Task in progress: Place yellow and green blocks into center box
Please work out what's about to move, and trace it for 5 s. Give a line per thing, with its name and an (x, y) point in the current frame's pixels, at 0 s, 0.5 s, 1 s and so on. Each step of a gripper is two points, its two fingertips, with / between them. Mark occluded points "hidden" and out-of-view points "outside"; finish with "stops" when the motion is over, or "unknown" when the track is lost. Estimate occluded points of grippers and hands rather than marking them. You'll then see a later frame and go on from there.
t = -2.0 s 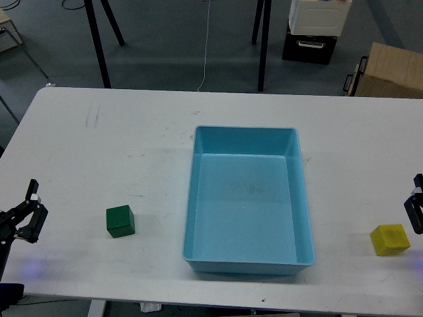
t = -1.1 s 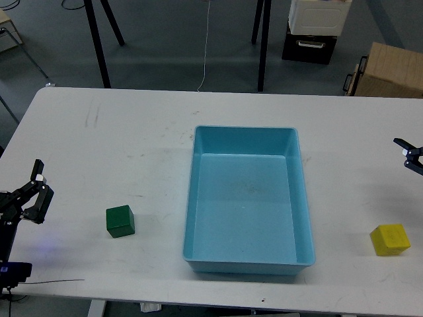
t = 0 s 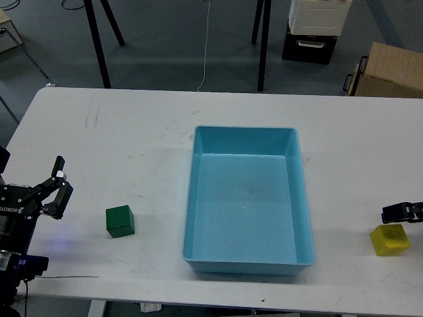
yellow block: (390, 240) (390, 240) (383, 234) (330, 189) (261, 188) (234, 205) stops
left gripper: (60, 158)/(6, 151) (67, 162)/(13, 155) (70, 163)/(17, 155) (71, 163)/(18, 155) (73, 163)/(19, 156) (74, 165)/(21, 158) (75, 161)/(22, 153) (76, 158)/(23, 150) (87, 160)/(35, 150) outside outside
right gripper: (383, 219)/(384, 209) (377, 240)/(379, 229) (369, 240)/(371, 228) (315, 199)/(320, 186) (248, 199)/(252, 186) (222, 197)/(222, 187) (225, 84)/(234, 67) (288, 12)/(302, 7) (393, 47)/(406, 36) (417, 119)/(422, 113) (418, 146)/(422, 142)

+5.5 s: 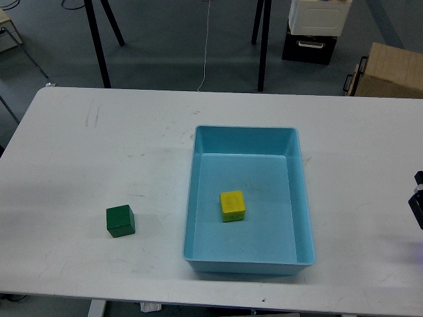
green block: (120, 221) (120, 221) (120, 221) (120, 221) (120, 221) (120, 221) (120, 221) (127, 207) (134, 189) (231, 168) (228, 183)
left gripper: outside (65, 94)/(41, 70) (104, 161)/(96, 147) (131, 207)/(133, 198) (135, 208)/(139, 199) (142, 214)/(145, 204) (140, 219)/(144, 209) (143, 205)/(147, 195) (146, 187)/(149, 177) (251, 169)/(255, 160) (243, 181)/(247, 171)
right gripper: (418, 173)/(422, 170) (420, 167)/(422, 165) (420, 169)/(422, 166) (419, 171)/(422, 169) (420, 174)/(422, 171) (421, 175)/(422, 173) (422, 176)/(422, 174) (422, 177)/(422, 175) (422, 178)/(422, 175) (422, 180)/(422, 177) (422, 182)/(422, 180)

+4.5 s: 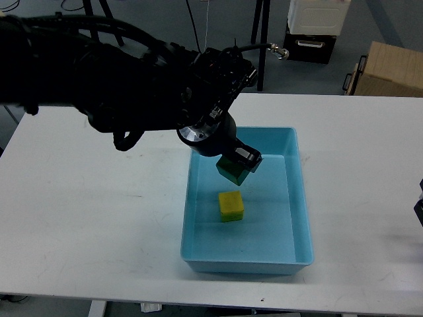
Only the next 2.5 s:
green block: (234, 168) (227, 184) (233, 195) stops
left gripper: (254, 168)/(258, 159) (243, 182)/(247, 172) (256, 179)/(260, 168) (185, 106)/(174, 99) (74, 18)/(41, 17) (38, 84)/(3, 83)
right gripper: (422, 180)/(422, 177) (422, 182)/(422, 180) (422, 184)/(422, 181) (416, 170)/(422, 167) (407, 152)/(422, 147) (418, 167)/(422, 164)

